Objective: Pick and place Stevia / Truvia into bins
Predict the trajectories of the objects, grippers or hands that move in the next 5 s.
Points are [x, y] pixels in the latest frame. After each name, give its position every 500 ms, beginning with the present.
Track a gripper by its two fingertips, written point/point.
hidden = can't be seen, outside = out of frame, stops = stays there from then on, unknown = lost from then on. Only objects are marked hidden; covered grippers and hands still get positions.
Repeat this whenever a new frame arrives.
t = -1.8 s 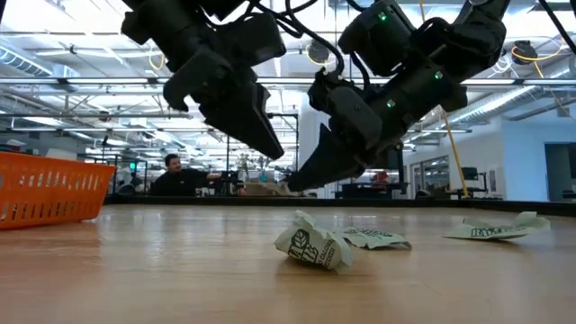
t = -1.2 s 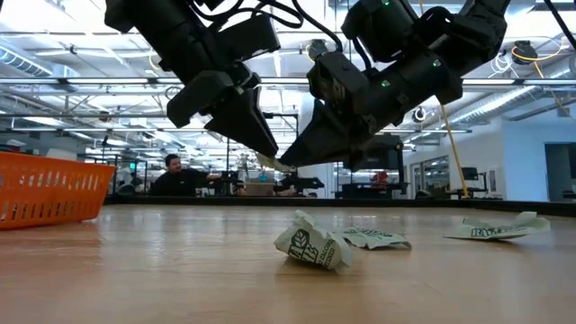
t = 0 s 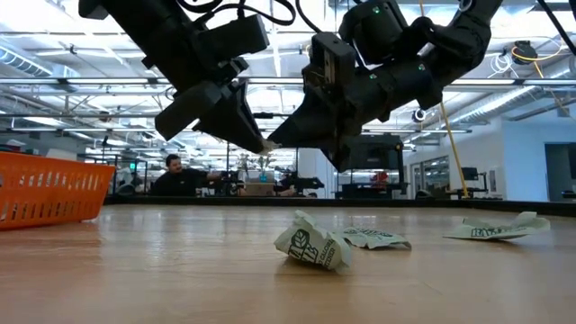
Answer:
small crumpled sweetener packet: [267, 147] [264, 147] [249, 137] hidden hidden hidden hidden hidden hidden hidden hidden
pale green Stevia packet: [498, 229] [498, 229] [498, 229] [498, 229] [498, 229] [498, 229] [498, 229] [457, 201] [357, 132] [253, 78] [136, 87]
robot's left gripper: [263, 142]/[262, 147] [263, 143]/[262, 144] [258, 137]/[258, 137] [69, 117]/[69, 117] outside [86, 105]/[78, 102] [178, 84]/[177, 80] [184, 89]/[184, 86] [184, 89]/[183, 86] [186, 77]/[186, 81] [171, 45]/[176, 49]
robot's right gripper: [267, 144]/[267, 145] [267, 145]/[268, 146] [275, 160]/[278, 167] [281, 170]/[285, 179] [282, 171]/[286, 180] [286, 147]/[284, 154] [429, 176]/[422, 179] [469, 238]/[458, 237] [435, 230]/[434, 230] [254, 59]/[254, 59] [145, 60]/[145, 60]

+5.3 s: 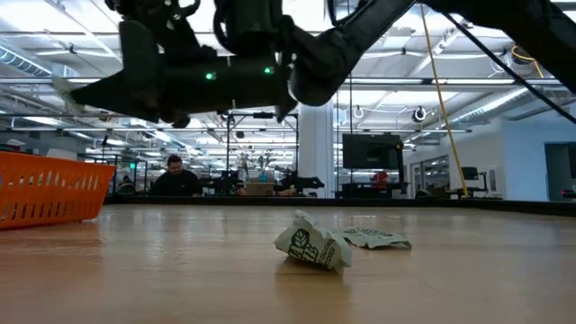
pale green Stevia packet: [372, 238] [372, 238] [372, 238] [372, 238] [370, 238] [362, 231] [274, 142] [133, 122] hidden hidden hidden
robot's left gripper: [168, 47]/[174, 50] [169, 48]/[174, 50] [168, 53]/[173, 55] [165, 63]/[170, 65] [163, 68]/[168, 69] [163, 67]/[168, 69] [164, 67]/[169, 69] [163, 67]/[169, 69] [162, 71]/[167, 73] stops
robot's right gripper: [86, 91]/[86, 91] [84, 111]/[93, 114] [136, 92]/[140, 95] [297, 135]/[286, 139] [359, 228]/[332, 220] [354, 244]/[343, 240] [274, 165]/[273, 165] [137, 54]/[139, 56] [58, 123]/[63, 124] [80, 80]/[86, 82] [251, 61]/[232, 71]

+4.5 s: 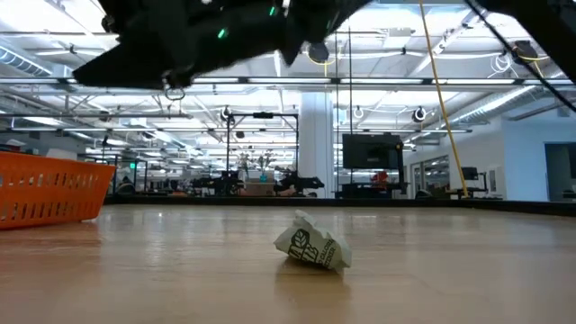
crumpled green Stevia packet: [313, 244] [313, 244] [312, 244] [298, 237] [263, 219] [135, 60] [34, 89] hidden hidden hidden hidden
robot's left gripper: [162, 71]/[167, 73] [161, 75]/[165, 76] [171, 70]/[176, 69] [173, 69]/[178, 68] [173, 69]/[178, 68] [174, 65]/[179, 66] [173, 60]/[179, 62] [173, 62]/[178, 64] [148, 66]/[150, 69] [100, 38]/[103, 33] [118, 24]/[112, 12]
robot's right gripper: [80, 80]/[86, 82] [251, 61]/[232, 71] [341, 129]/[299, 135] [305, 246]/[277, 242] [286, 261]/[278, 259] [148, 55]/[148, 55] [47, 74]/[48, 74] [39, 116]/[49, 117] [136, 22]/[140, 31] outside [390, 35]/[386, 47]

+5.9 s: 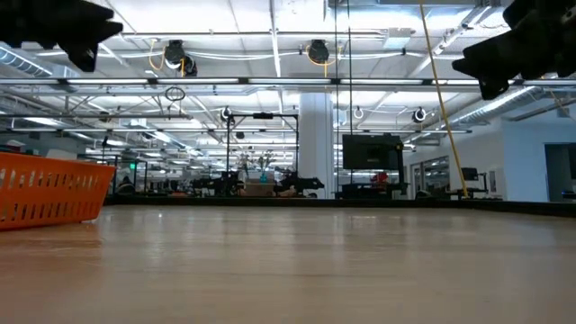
robot's left gripper: [120, 20]/[110, 8] [110, 41]/[92, 31] [112, 59]/[95, 49] stops
robot's right gripper: [461, 58]/[452, 68] [461, 78]/[452, 87] [456, 89]/[447, 98] stops

